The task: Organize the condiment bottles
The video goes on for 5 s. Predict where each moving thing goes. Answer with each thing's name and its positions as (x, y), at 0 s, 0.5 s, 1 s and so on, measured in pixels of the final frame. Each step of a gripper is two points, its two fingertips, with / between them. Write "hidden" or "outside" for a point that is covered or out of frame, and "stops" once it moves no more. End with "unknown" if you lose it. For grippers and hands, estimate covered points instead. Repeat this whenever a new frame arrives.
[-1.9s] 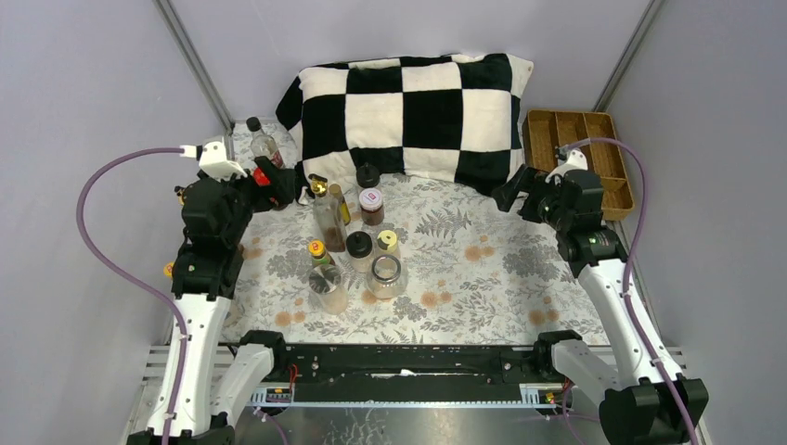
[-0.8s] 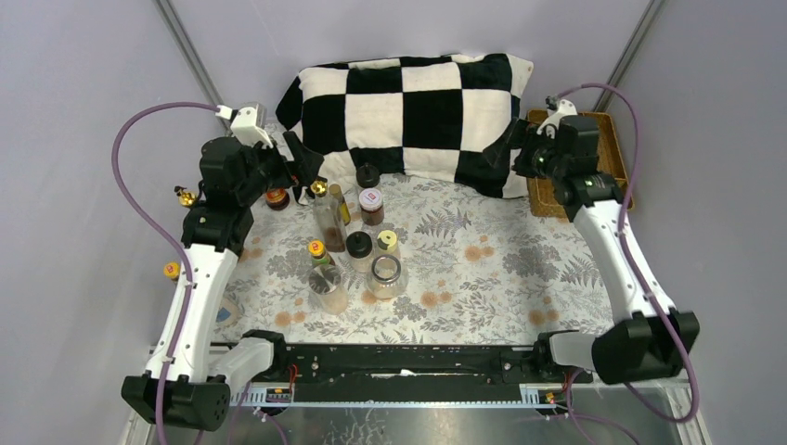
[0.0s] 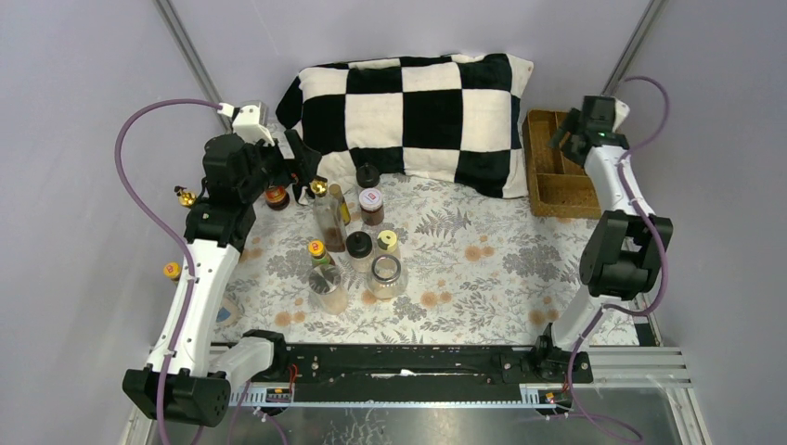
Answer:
wicker divided tray: (578, 166) (577, 161) (576, 157) (574, 170) (588, 191) (584, 207) (542, 224) (516, 236) (501, 237) (488, 222) (483, 220)
left gripper: (290, 130)/(320, 156) (295, 134)/(323, 161) (297, 136)/(323, 163) (296, 140)/(323, 166) (285, 154)/(320, 177) (278, 162)/(318, 184) (279, 168)/(320, 190) stops
right gripper: (552, 144)/(569, 160) (545, 152)/(560, 165) (552, 161)/(565, 173) (554, 180)/(566, 191) (560, 208)/(572, 218) (560, 232)/(571, 241) (526, 250)/(537, 257) (495, 260)/(506, 267) (465, 254)/(476, 262) (449, 235)/(460, 243) (440, 232)/(451, 240)

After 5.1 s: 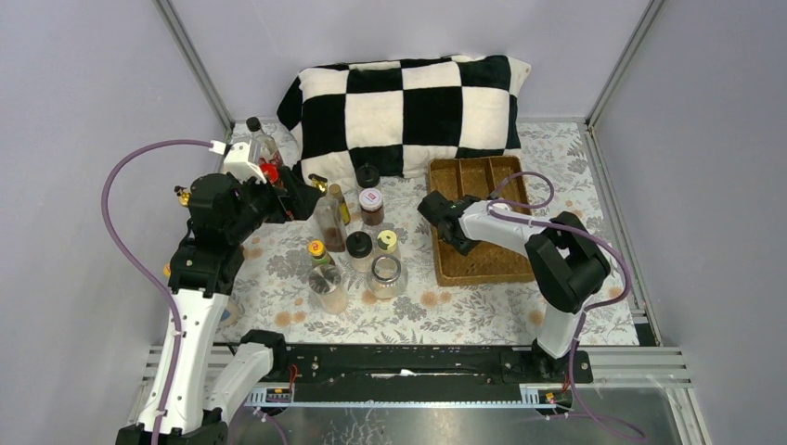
wicker divided tray: (482, 220) (466, 229) (478, 232) stops
tall glass bottle with gold spout: (328, 216) (328, 216) (328, 216) (328, 216) (328, 216) (328, 216) (328, 216) (328, 216) (328, 216) (328, 210) (330, 193)
left gripper: (282, 167)/(321, 192) (277, 164)/(317, 188) (272, 157)/(310, 182) (268, 157)/(306, 182) (276, 158)/(311, 179) (292, 169)/(323, 181) (307, 180)/(334, 183) (308, 186)/(333, 188) (310, 189)/(331, 189) (310, 183)/(329, 183) (311, 163)/(329, 163)
right gripper: (439, 232)/(450, 240) (418, 232)/(429, 241) (416, 204)/(450, 182) (432, 208)/(486, 197) (435, 199)/(490, 196) (433, 205)/(487, 199) (432, 212)/(483, 202) (431, 220)/(481, 209) (429, 227)/(477, 214) (427, 229)/(475, 216) (428, 221)/(478, 209)

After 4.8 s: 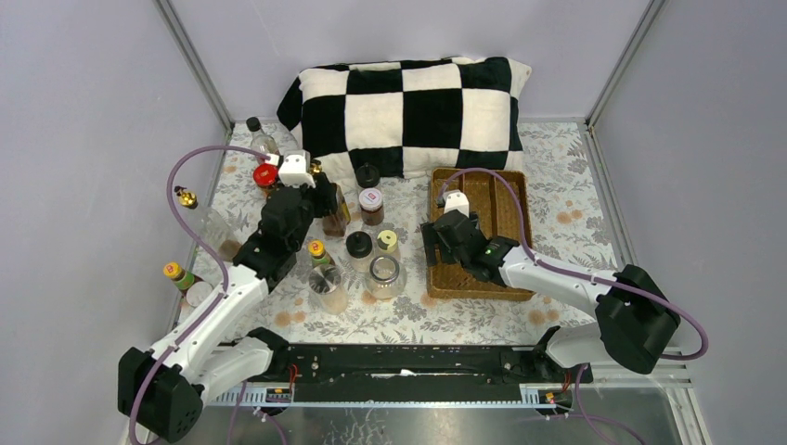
tall glass bottle with gold spout: (327, 202) (336, 175) (382, 170) (426, 165) (450, 164) stops
left gripper: (309, 173)/(327, 173) (315, 144)/(334, 143) (369, 134)/(388, 134) (419, 129)/(437, 131) (446, 130)/(465, 132) (449, 135)/(467, 137) (445, 131)/(468, 134) (428, 118)/(464, 121) (369, 117)/(411, 116) (303, 145)/(341, 142) (287, 162)/(319, 155)
right gripper: (427, 229)/(475, 216) (432, 205)/(484, 195) (460, 183)/(520, 176) (475, 177)/(540, 173) (480, 178)/(546, 173) (475, 183)/(539, 177) (469, 189)/(529, 182) (464, 202)/(519, 196) (445, 240)/(481, 235) (411, 224)/(442, 218) (380, 210)/(407, 203)

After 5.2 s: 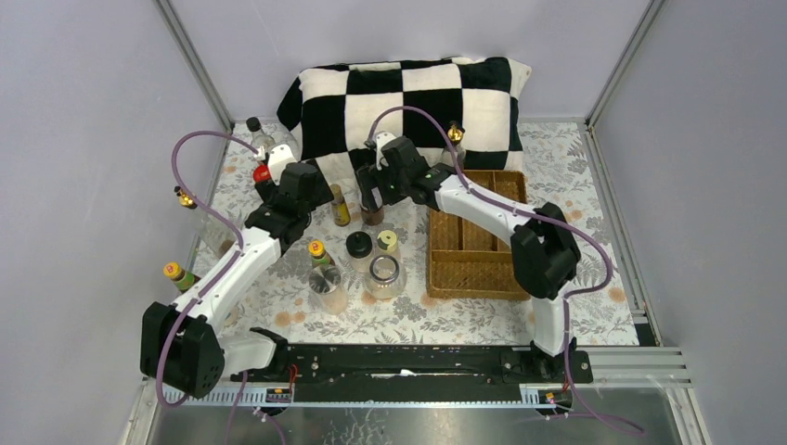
brown sauce jar with white lid: (371, 207) (372, 206) (377, 202) (386, 192) hidden (492, 204) (485, 191) (481, 182) (477, 184) (476, 184) hidden
right gripper: (368, 207)/(393, 199) (363, 208)/(388, 201) (367, 202)/(389, 196) (375, 193)/(398, 187) (427, 201)/(454, 195) (478, 202)/(502, 201) (475, 187)/(498, 188) (470, 177)/(495, 179) (464, 174)/(495, 178) (470, 172)/(501, 176) (435, 211)/(468, 208)

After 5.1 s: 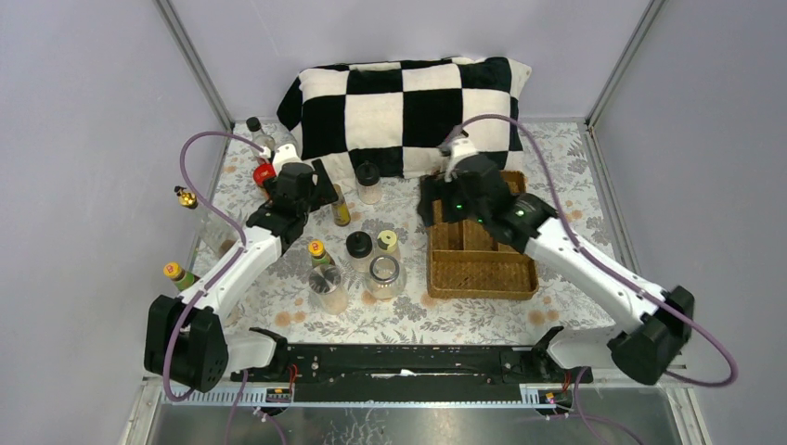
white spice shaker with black lid: (368, 183) (368, 183) (368, 183) (369, 183) (369, 183) (368, 184) (366, 184) (370, 187) (380, 193) hidden (507, 198)
right gripper: (424, 222)/(457, 218) (368, 216)/(394, 208) (356, 196)/(382, 189) (357, 181)/(384, 176) (357, 189)/(384, 183) (355, 193)/(382, 186) (353, 189)/(378, 183) (361, 193)/(383, 187) (389, 194)/(413, 188) (449, 190)/(475, 187) (496, 193)/(521, 193)

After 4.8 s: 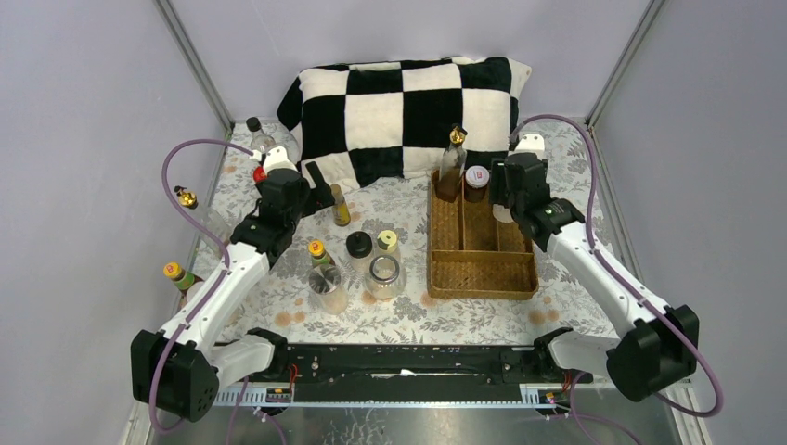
white spice shaker with black lid: (504, 202) (512, 192) (509, 186) stops
small yellow bottle: (339, 205) (339, 205) (339, 205) (339, 205) (339, 205) (340, 205) (341, 205) (363, 180) (426, 181) (478, 221) (493, 215)
left gripper: (278, 170)/(310, 162) (280, 171)/(312, 163) (281, 171)/(313, 163) (284, 171)/(316, 163) (297, 172)/(328, 166) (323, 176)/(350, 172) (330, 186)/(347, 183) (350, 164)/(363, 162) (416, 163)/(429, 164) (475, 204)/(487, 207) (491, 199)/(503, 204)
right gripper: (494, 197)/(519, 197) (500, 186)/(524, 187) (498, 177)/(523, 180) (509, 170)/(537, 178) (515, 173)/(543, 186) (505, 185)/(532, 200) (501, 191)/(528, 204) (503, 189)/(530, 202) (520, 177)/(549, 192) stops

